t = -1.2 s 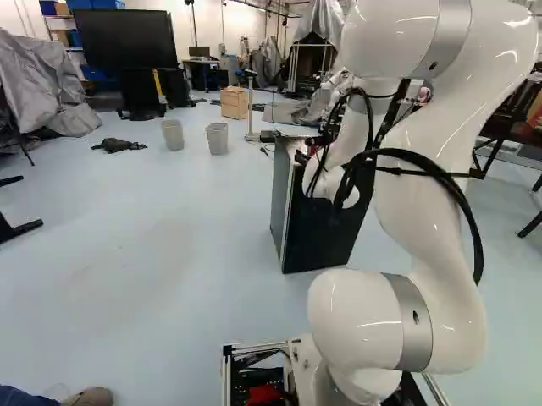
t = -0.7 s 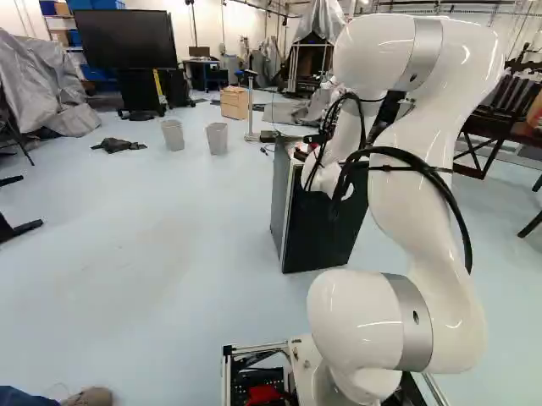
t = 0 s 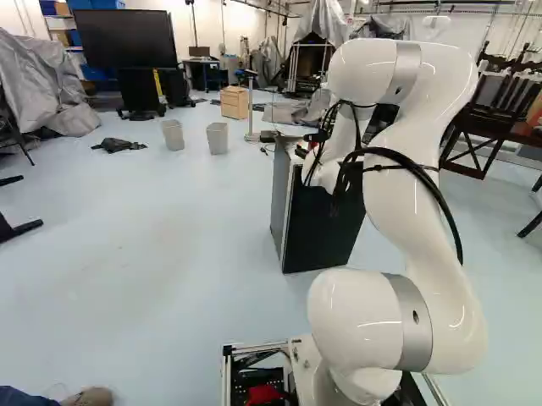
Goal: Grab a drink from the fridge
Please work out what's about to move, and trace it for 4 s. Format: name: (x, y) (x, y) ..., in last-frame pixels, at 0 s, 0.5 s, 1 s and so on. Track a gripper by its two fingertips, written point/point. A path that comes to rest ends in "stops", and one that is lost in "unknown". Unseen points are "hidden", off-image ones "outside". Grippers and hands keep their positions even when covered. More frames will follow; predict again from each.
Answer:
red drink can: (313, 147) (313, 147) (314, 143) (314, 136) (313, 135) (309, 137) (306, 140) (302, 150) (299, 162)
robot's right gripper: (300, 143)/(327, 140) (301, 142)/(326, 141) (308, 138)/(318, 138) (309, 130)/(320, 130) (308, 130)/(319, 130) (306, 131)/(316, 131) (301, 135)/(312, 135) (296, 146)/(308, 146) (292, 161)/(305, 161)

